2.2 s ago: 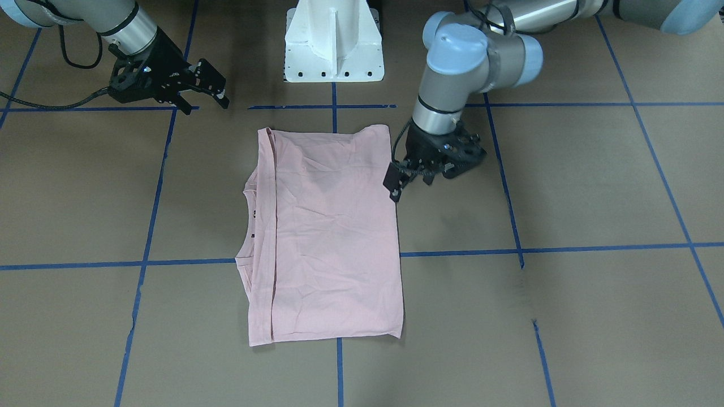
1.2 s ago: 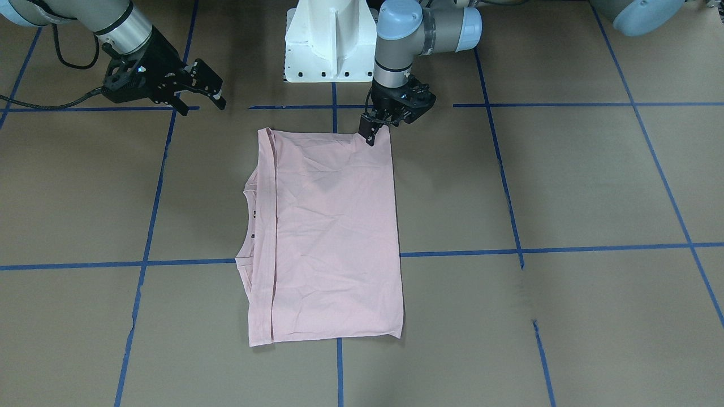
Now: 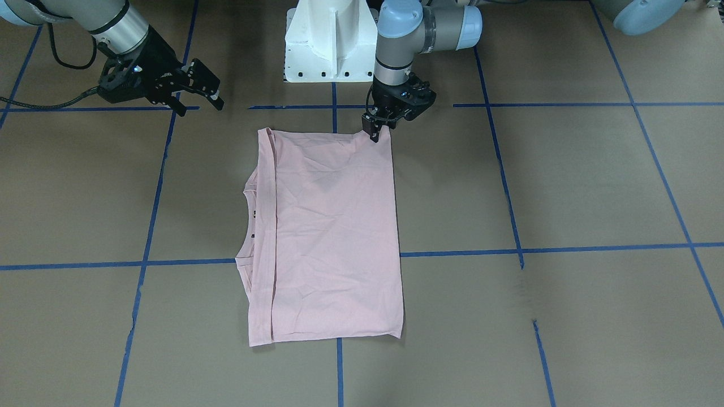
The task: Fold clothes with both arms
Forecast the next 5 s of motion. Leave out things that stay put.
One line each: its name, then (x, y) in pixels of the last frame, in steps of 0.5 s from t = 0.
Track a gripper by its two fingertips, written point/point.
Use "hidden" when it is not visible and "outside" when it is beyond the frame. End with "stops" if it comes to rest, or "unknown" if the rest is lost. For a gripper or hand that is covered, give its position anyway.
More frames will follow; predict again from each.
robot's left gripper: (391, 130)/(374, 142) (381, 134)/(378, 136) (377, 127)/(377, 127) stops
robot's right gripper: (222, 109)/(187, 115) (221, 109)/(187, 116) (220, 114)/(185, 117) (265, 128)/(230, 120) (287, 137)/(253, 126) (287, 144)/(253, 133) (284, 147)/(251, 136) (284, 149)/(251, 137) (286, 148)/(254, 138) stops

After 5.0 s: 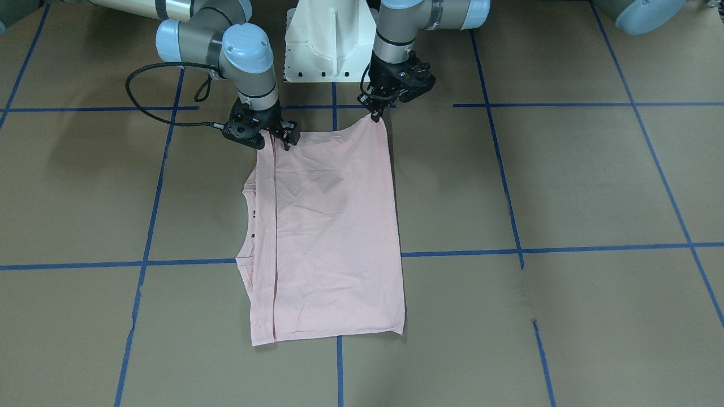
pink shirt: (324, 234) (324, 233) (324, 232) (327, 227) (330, 222) (333, 216) (335, 205) (337, 203) (338, 219) (339, 234) (334, 245)
robot's left gripper: (376, 122)/(375, 122) (376, 122)/(375, 122) (376, 121)/(375, 122) (375, 122)/(375, 122) (375, 120)/(374, 121) (382, 104)/(381, 104) (378, 85)/(378, 85) (388, 111)/(387, 111) (393, 150)/(392, 150) (408, 224)/(406, 224) (449, 280)/(421, 294)
robot's right gripper: (288, 149)/(257, 138) (284, 149)/(262, 141) (286, 148)/(266, 142) (282, 147)/(276, 145) (284, 147)/(282, 146) (284, 128)/(281, 127) (291, 111)/(288, 111) (288, 140)/(285, 139) (297, 189)/(294, 189) (301, 238)/(298, 237) (304, 295)/(290, 289)

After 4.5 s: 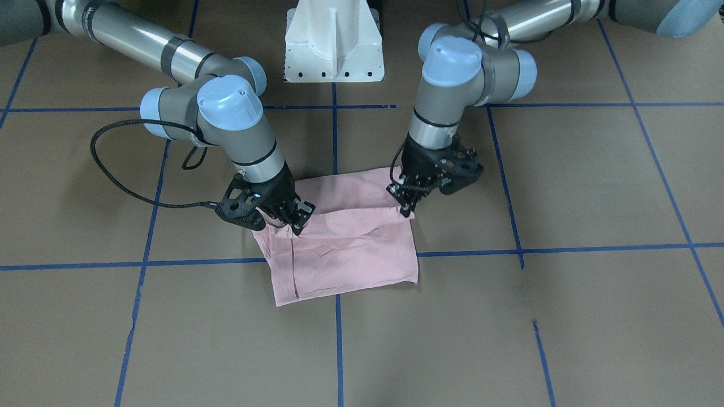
pink shirt: (339, 233) (335, 245) stops
robot's left gripper: (406, 217)/(405, 217) (446, 279)/(420, 292) (462, 280)/(427, 296) (537, 271)/(498, 278) (669, 257)/(622, 255) outside outside outside outside outside outside
robot's right gripper: (301, 234)/(298, 233) (304, 292)/(291, 287) (290, 327)/(253, 307) (211, 354)/(167, 337) (55, 319)/outside outside outside outside outside outside outside

